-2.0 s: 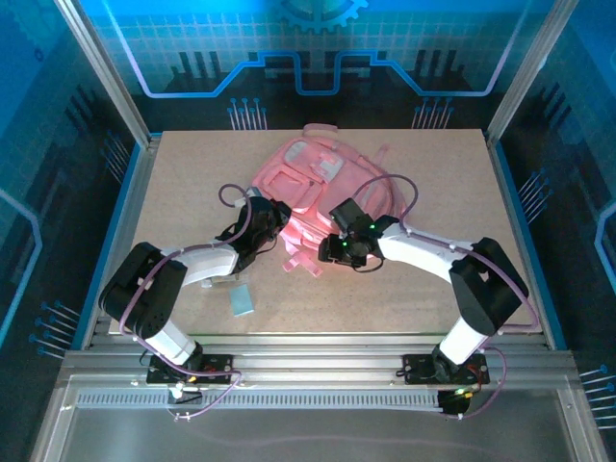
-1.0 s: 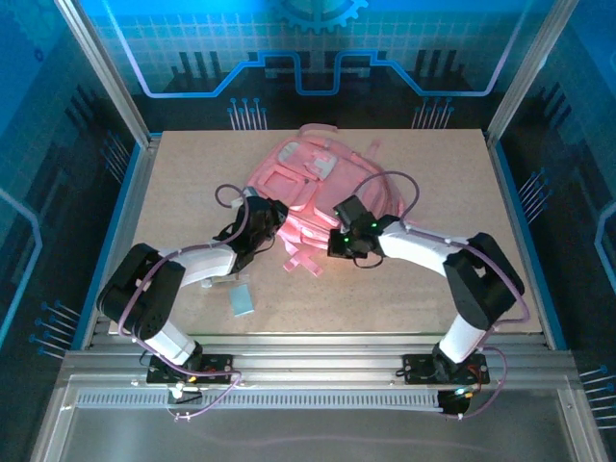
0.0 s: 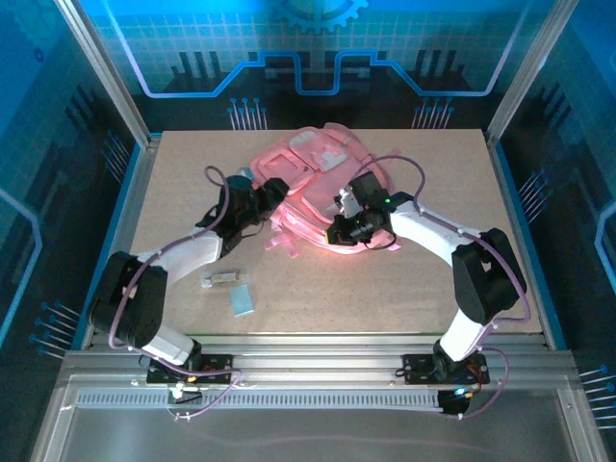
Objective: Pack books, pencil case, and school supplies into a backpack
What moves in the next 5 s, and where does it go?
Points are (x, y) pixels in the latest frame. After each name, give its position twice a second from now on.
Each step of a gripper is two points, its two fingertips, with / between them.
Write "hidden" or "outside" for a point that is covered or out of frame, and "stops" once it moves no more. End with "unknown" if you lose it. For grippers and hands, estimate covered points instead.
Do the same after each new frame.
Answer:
pink backpack: (320, 189) (320, 190) (321, 190) (321, 195) (334, 195) (331, 194) (331, 193) (331, 193) (328, 195) stops
robot's left gripper: (274, 194)/(285, 182) (311, 231)/(320, 219) (322, 222)/(322, 222) (307, 223)/(308, 223) (277, 201)/(286, 194) (257, 230)/(274, 214) (290, 229)/(291, 228) (286, 222)/(287, 221) (275, 224)/(275, 224) (263, 224)/(281, 214) (290, 232)/(305, 217)
robot's right gripper: (329, 237)/(329, 237) (337, 235)/(338, 235) (357, 238)/(357, 238) (382, 226)/(382, 226) (368, 234)/(369, 234) (324, 233)/(324, 233) (327, 241)/(327, 241) (374, 234)/(375, 234) (415, 210)/(415, 210) (366, 206)/(378, 208) (358, 228)/(370, 229)

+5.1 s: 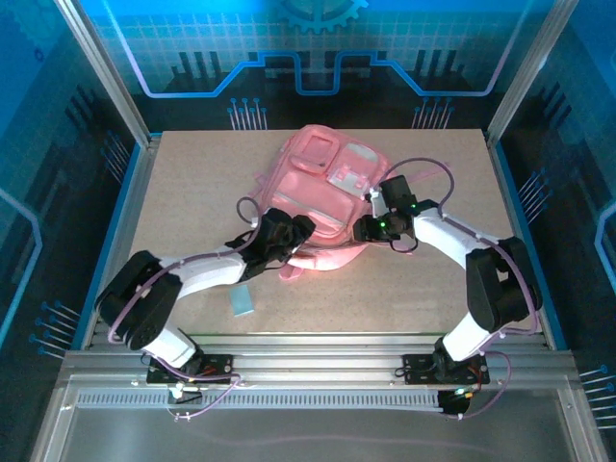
robot's left gripper: (295, 237)/(310, 221) (300, 230)/(303, 226) (298, 209)/(299, 208) (295, 207)/(296, 207) (295, 209)/(296, 208) (291, 208)/(291, 207) (290, 208)/(290, 208) (281, 220)/(294, 207) (267, 239)/(269, 236) (292, 242)/(293, 242) (291, 239)/(305, 232)
robot's right gripper: (358, 229)/(369, 230) (352, 242)/(365, 244) (353, 231)/(367, 230) (348, 231)/(359, 228) (339, 235)/(343, 233) (361, 216)/(362, 216) (367, 211)/(380, 214) (347, 208)/(364, 211) (325, 212)/(341, 215) (313, 235)/(329, 238) (342, 209)/(361, 213)

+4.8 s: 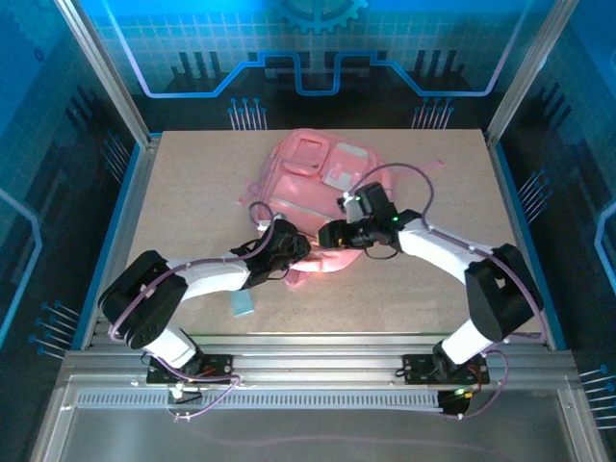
robot's left gripper: (302, 240)/(305, 238) (268, 250)/(285, 238) (293, 246)/(294, 245) (296, 244)/(306, 239) (311, 227)/(326, 224) (331, 232)/(349, 230) (329, 227)/(350, 224) (311, 232)/(333, 229) (309, 232)/(331, 228) (319, 224)/(342, 220) (316, 224)/(337, 221)
robot's right gripper: (320, 234)/(336, 236) (338, 196)/(357, 200) (324, 222)/(341, 226) (345, 216)/(364, 221) (358, 206)/(367, 209) (358, 206)/(358, 206) (356, 188)/(357, 188) (352, 201)/(360, 206) (349, 207)/(350, 207) (345, 192)/(346, 192) (342, 195)/(342, 196)

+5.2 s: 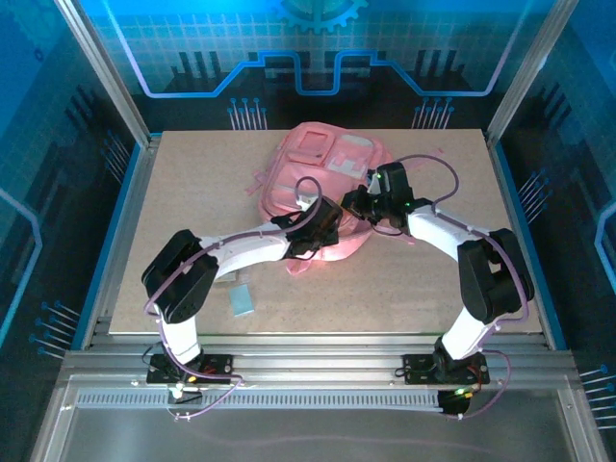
pink backpack: (324, 190) (327, 192) (326, 193) (322, 193) (322, 193) (329, 196) (334, 200) stops
robot's left gripper: (320, 226)/(330, 225) (306, 217)/(306, 217) (319, 221)/(338, 218) (324, 223)/(343, 216) (327, 224)/(328, 224) (289, 217)/(290, 217) (320, 217)/(321, 217) (350, 219)/(351, 219) (347, 229)/(347, 229) (319, 221)/(319, 221) (286, 207)/(307, 212)
robot's right gripper: (342, 198)/(343, 199) (348, 202)/(349, 202) (345, 202)/(345, 203) (341, 201)/(341, 201) (343, 201)/(343, 201) (355, 202)/(355, 203) (373, 174)/(386, 188) (389, 187)/(401, 204) (367, 207)/(367, 207) (371, 205)/(371, 205) (364, 198)/(371, 209)

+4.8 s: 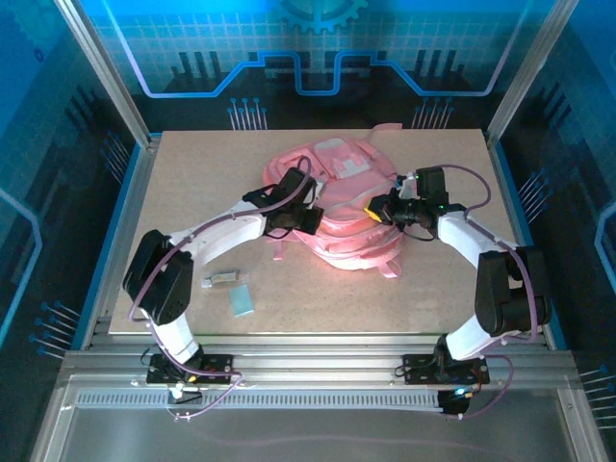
small white item in clear wrapper: (223, 278) (223, 278) (223, 278) (223, 278) (224, 280) (253, 230) (300, 221) (308, 224) (309, 219) (324, 210) (378, 202)
robot's left gripper: (312, 214)/(313, 214) (248, 223)/(282, 219) (212, 274)/(235, 246) (203, 291)/(209, 258) (209, 286)/(213, 270) (237, 230)/(240, 216) (286, 217)/(290, 204) (294, 220)/(298, 207) (294, 215)/(298, 202) (291, 216)/(303, 189) (305, 190)/(332, 186)
robot's right gripper: (368, 204)/(369, 205) (356, 192)/(375, 208) (361, 201)/(387, 210) (361, 203)/(387, 211) (363, 202)/(388, 210) (343, 206)/(367, 211) (310, 208)/(329, 209) (312, 211)/(320, 212) (309, 212)/(318, 213) (316, 210)/(320, 211) (392, 193)/(396, 196)

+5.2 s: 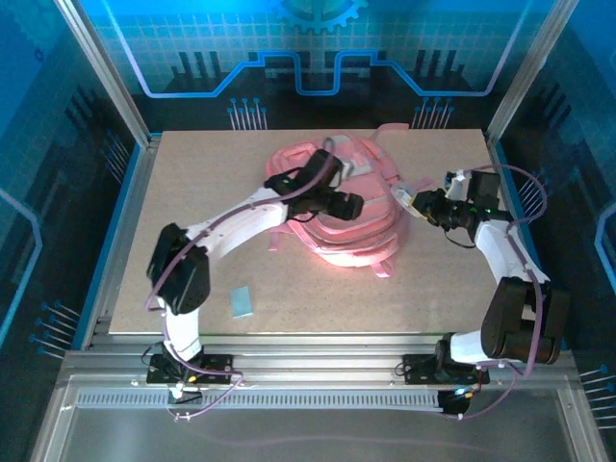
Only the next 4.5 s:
small white item in clear wrapper: (408, 200) (424, 207) (421, 212) (405, 211) (388, 211) (363, 204) (349, 200) (348, 198) hidden hidden
robot's left gripper: (330, 192)/(356, 202) (345, 214)/(357, 230) (351, 218)/(351, 218) (351, 201)/(352, 202) (352, 197)/(353, 197) (352, 190)/(353, 191) (347, 179)/(348, 180) stops
robot's right gripper: (414, 198)/(417, 202) (432, 206)/(436, 210) (427, 210)/(430, 214) (414, 210)/(417, 213) (392, 204)/(394, 208) (359, 204)/(361, 208) (351, 185)/(362, 201) (374, 188)/(385, 196) (365, 202)/(371, 206) (362, 182)/(370, 187)

